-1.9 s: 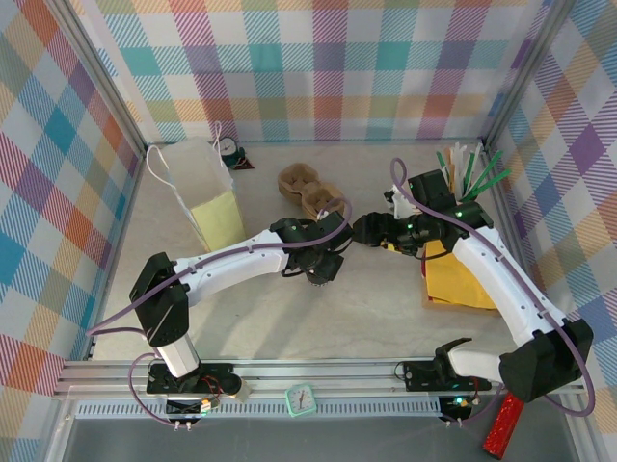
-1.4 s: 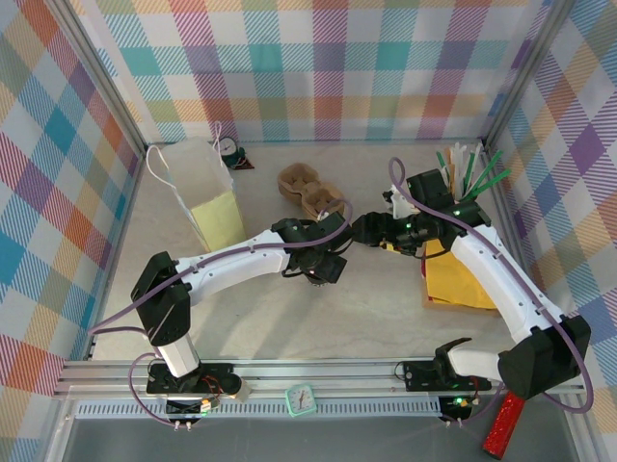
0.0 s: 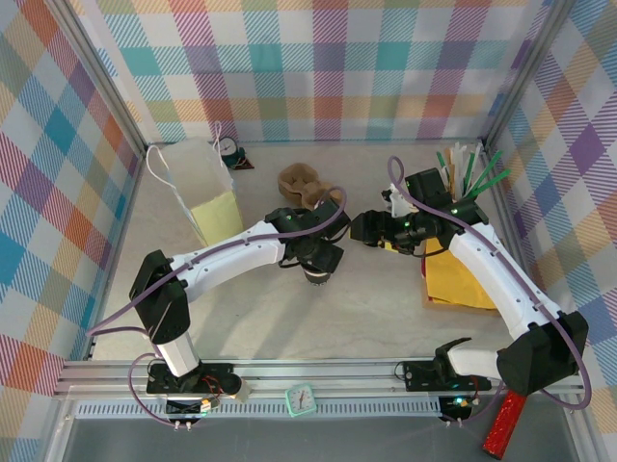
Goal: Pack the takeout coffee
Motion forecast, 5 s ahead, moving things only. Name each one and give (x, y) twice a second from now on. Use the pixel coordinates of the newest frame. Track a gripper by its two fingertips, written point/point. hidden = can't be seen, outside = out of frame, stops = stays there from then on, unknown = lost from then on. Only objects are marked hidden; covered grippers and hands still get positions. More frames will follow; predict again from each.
robot's left gripper: (304, 245)/(329, 258) (303, 249)/(328, 262) (306, 246)/(330, 260) (305, 247)/(332, 262) (303, 243)/(333, 259) (291, 232)/(325, 241) (279, 251)/(302, 248) (286, 250)/(306, 246) (288, 252)/(307, 249) (289, 253)/(307, 250) (286, 248)/(308, 245)
robot's right gripper: (351, 236)/(378, 244) (350, 236)/(377, 244) (350, 236)/(377, 244) (350, 236)/(377, 244) (349, 234)/(376, 243) (348, 236)/(374, 245) (332, 252)/(350, 258) (330, 256)/(345, 260) (330, 257)/(344, 261) (329, 257)/(342, 261) (323, 254)/(339, 258)

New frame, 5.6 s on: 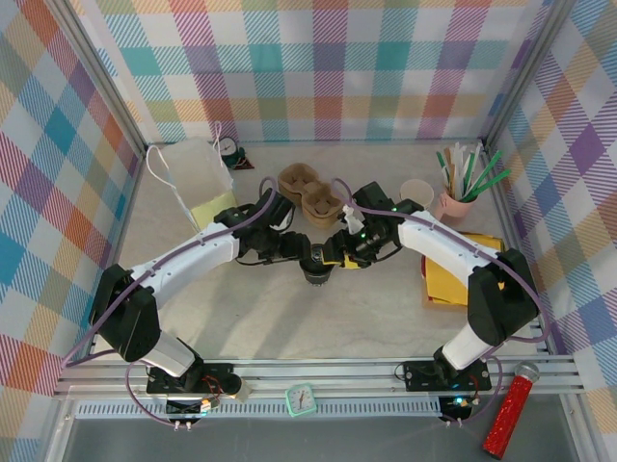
robot's left gripper: (284, 257)/(305, 254) (288, 260)/(308, 258) (290, 260)/(308, 258) (288, 260)/(307, 258) (289, 260)/(308, 259) (285, 246)/(312, 245) (285, 214)/(320, 210) (288, 206)/(321, 197) (293, 206)/(323, 194) (299, 205)/(325, 194) (302, 206)/(327, 196)
robot's right gripper: (324, 262)/(339, 266) (325, 267)/(340, 270) (325, 269)/(339, 271) (324, 263)/(338, 265) (324, 267)/(338, 269) (321, 248)/(339, 251) (335, 215)/(348, 218) (341, 197)/(351, 203) (337, 194)/(345, 199) stops

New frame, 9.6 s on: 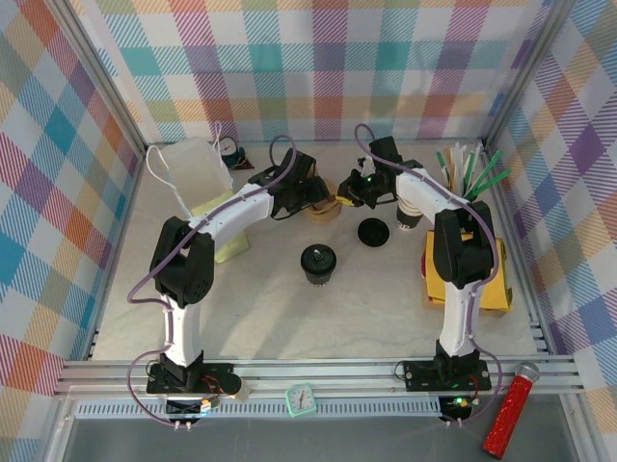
brown pulp cup carrier: (311, 188) (311, 188) (312, 187) (313, 185) (315, 181) (316, 177) (317, 174) stops
robot's right gripper: (338, 197)/(340, 199) (337, 198)/(340, 199) (337, 198)/(340, 199) (340, 197)/(341, 198) (340, 194)/(341, 194) (340, 187)/(340, 187) stops

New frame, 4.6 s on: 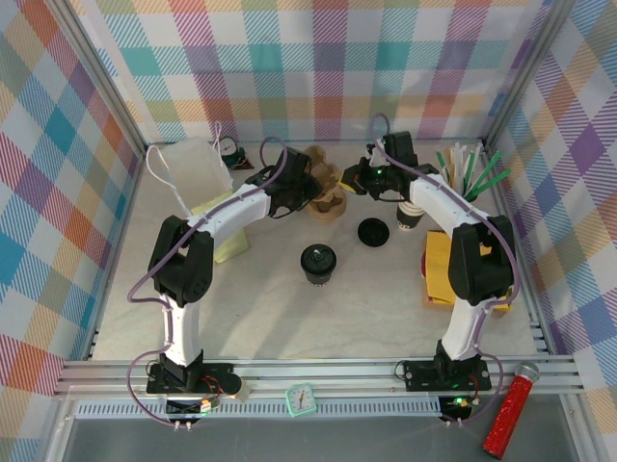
brown pulp cup carrier: (319, 173) (322, 174) (325, 175) (325, 178) (320, 185) (314, 192) (314, 194) (318, 194) (319, 193) stops
robot's left gripper: (310, 196)/(317, 190) (313, 197)/(316, 195) (315, 191)/(315, 190) (313, 186)/(315, 186) (299, 184)/(301, 184) (296, 202)/(299, 203) (294, 203)/(296, 204) (296, 205)/(298, 206) (296, 205)/(299, 206) (284, 200)/(298, 206) (248, 181)/(280, 183)
robot's right gripper: (339, 182)/(339, 183) (339, 185)/(341, 186) (341, 175)/(355, 186) (347, 168)/(366, 168) (322, 194)/(338, 177) (318, 198)/(330, 178) (309, 210)/(320, 188) (310, 208)/(320, 188) (311, 205)/(318, 191) (314, 201)/(320, 190) (317, 198)/(325, 187)

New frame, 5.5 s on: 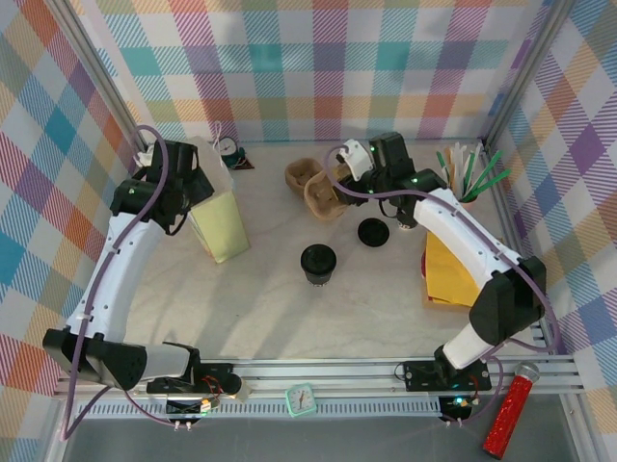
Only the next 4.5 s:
green and white paper bag: (205, 199) (206, 199) (207, 198) (211, 197) (218, 196) (219, 201) (219, 202) (219, 202) (221, 202) (230, 193)
robot's left gripper: (168, 200)/(198, 185) (151, 202)/(178, 184) (167, 195)/(185, 182) (173, 186)/(178, 183) (194, 180)/(200, 179) (191, 181)/(201, 180) (158, 181)/(185, 172) (173, 189)/(190, 181) (188, 185)/(188, 185) (200, 168)/(201, 168)

